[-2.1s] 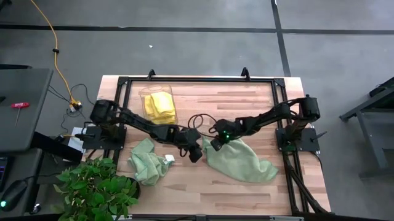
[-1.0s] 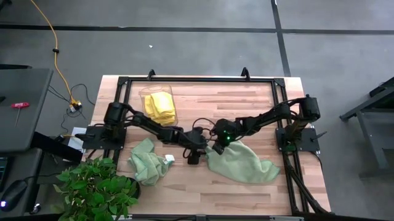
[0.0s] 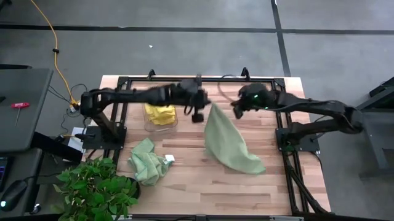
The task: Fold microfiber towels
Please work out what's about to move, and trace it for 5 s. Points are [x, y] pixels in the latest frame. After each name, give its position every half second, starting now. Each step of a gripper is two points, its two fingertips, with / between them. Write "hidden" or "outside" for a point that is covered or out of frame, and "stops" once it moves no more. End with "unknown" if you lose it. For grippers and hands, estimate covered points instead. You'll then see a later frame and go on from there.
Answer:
green microfiber towel: [229, 145] [219, 135] [213, 130] [212, 132] [212, 131] [212, 129] [216, 116] [221, 97] [228, 83] [240, 91] [251, 104]
robot's left gripper: [212, 103]/[212, 103] [209, 136]/[209, 136] [196, 151]/[196, 151] [196, 157]/[196, 157] [197, 157]/[197, 157] [195, 157]/[195, 157] [196, 117]/[196, 117] [197, 74]/[197, 74] [192, 64]/[192, 64] [191, 64]/[192, 67] [202, 79]/[203, 83]
robot's right gripper: [230, 105]/[230, 105] [244, 98]/[244, 98] [232, 107]/[232, 107] [212, 107]/[212, 101] [210, 109]/[208, 104] [212, 110]/[212, 109] [232, 85]/[232, 85] [259, 68]/[259, 68] [268, 67]/[268, 67] [266, 67]/[266, 67] [258, 80]/[258, 80]

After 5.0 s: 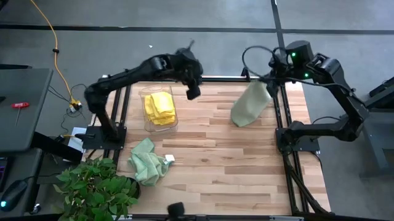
green microfiber towel: [251, 104] [250, 112] [249, 123] [250, 134] [250, 135] [249, 139] [241, 142] [226, 145] [224, 149] [221, 151] [221, 151]
robot's left gripper: [202, 79]/[203, 83] [215, 116]/[215, 123] [221, 123]/[220, 130] [235, 127]/[235, 133] [241, 124]/[243, 129] [240, 125]/[243, 131] [227, 138]/[227, 139] [211, 149]/[211, 149] [209, 152]/[210, 154] [211, 142]/[211, 148] [214, 136]/[216, 142]
robot's right gripper: [258, 80]/[258, 80] [260, 117]/[260, 117] [253, 159]/[253, 159] [250, 175]/[250, 175] [246, 175]/[246, 175] [237, 186]/[237, 186] [234, 186]/[234, 186] [239, 182]/[239, 182] [245, 178]/[245, 178] stops

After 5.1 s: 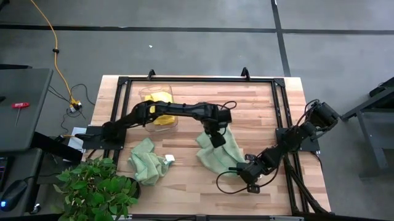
green microfiber towel: [221, 151] [221, 151] [221, 150] [223, 141] [224, 121] [226, 92] [225, 71] [224, 59] [226, 64] [226, 64] [265, 72]
robot's left gripper: [213, 137]/[216, 142] [211, 139]/[214, 143] [212, 143]/[213, 145] [217, 130]/[217, 130] [213, 91]/[213, 91] [199, 57]/[199, 57] [189, 44]/[189, 44] [182, 31]/[182, 31] [185, 43]/[185, 43] [180, 38]/[180, 38] [174, 33]/[174, 33]
robot's right gripper: [247, 178]/[247, 178] [247, 178]/[247, 178] [247, 178]/[247, 178] [250, 168]/[250, 168] [249, 131]/[249, 131] [253, 93]/[253, 93] [262, 57]/[262, 57] [269, 42]/[269, 42] [270, 49]/[270, 49] [271, 45]/[271, 45] [273, 43]/[273, 43]

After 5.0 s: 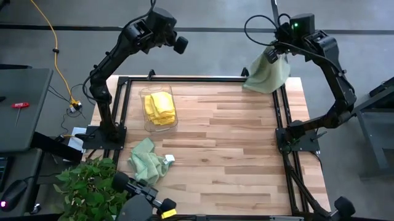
green microfiber towel: [268, 73] [258, 77] [251, 87] [244, 93] [237, 92] [235, 91] [230, 92] [225, 94] [220, 95] [218, 96] [217, 100]
robot's left gripper: [175, 33]/[175, 33] [203, 45]/[203, 45] [210, 56]/[211, 57] [217, 73]/[219, 84] [219, 89]/[224, 97] [214, 97]/[220, 102] [216, 103]/[222, 109] [209, 102]/[216, 108] [209, 102]/[216, 106] [206, 97]/[214, 101] [202, 101]/[209, 105]
robot's right gripper: [273, 44]/[273, 44] [259, 53]/[259, 53] [251, 67]/[251, 67] [246, 66]/[246, 66] [240, 65]/[240, 65] [235, 65]/[235, 65] [228, 64]/[228, 64] [221, 68]/[221, 68] [219, 66]/[219, 66] [219, 72]/[219, 72] [220, 72]/[220, 72]

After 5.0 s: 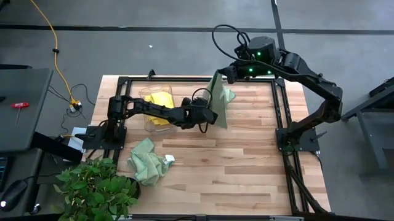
green microfiber towel: [217, 100] [218, 100] [219, 98] [223, 97] [225, 97] [221, 99] [214, 101] [210, 99] [208, 97] [206, 94] [205, 94]
robot's left gripper: [202, 101]/[209, 105] [199, 109]/[204, 111] [201, 113]/[201, 113] [200, 96]/[200, 96] [198, 91]/[198, 92] [217, 113]/[221, 120] [203, 109]/[208, 116] [190, 105]/[197, 110] [190, 103]/[196, 109] [191, 105]/[198, 108] [193, 102]/[199, 105]
robot's right gripper: [220, 72]/[220, 72] [220, 71]/[220, 71] [222, 68]/[222, 68] [235, 65]/[235, 65] [239, 64]/[239, 64] [232, 68]/[232, 68] [205, 70]/[205, 70] [201, 64]/[201, 64] [205, 68]/[205, 68] stops

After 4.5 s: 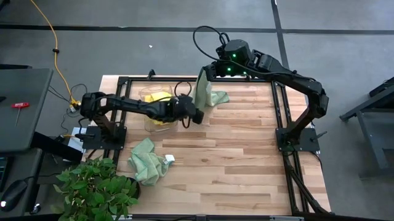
green microfiber towel: [206, 94] [205, 94] [205, 95] [205, 95] [205, 95] [205, 95] [207, 95] [218, 100] [222, 94] [226, 85] [228, 91]
robot's left gripper: [191, 105]/[198, 108] [193, 102]/[199, 105] [190, 100]/[197, 103] [185, 98]/[192, 101] [187, 103]/[193, 106] [189, 103]/[191, 104] [192, 98]/[192, 98] [199, 81]/[199, 81] [191, 56]/[191, 56] [196, 59]/[196, 59] [198, 103]/[198, 103]
robot's right gripper: [205, 68]/[205, 68] [205, 68]/[205, 68] [206, 67]/[206, 67] [205, 68]/[205, 68] [205, 68]/[205, 68] [205, 68]/[205, 68] [214, 67]/[214, 67] [243, 78]/[243, 78] [260, 58]/[260, 58] [266, 54]/[266, 54] [263, 70]/[263, 70]

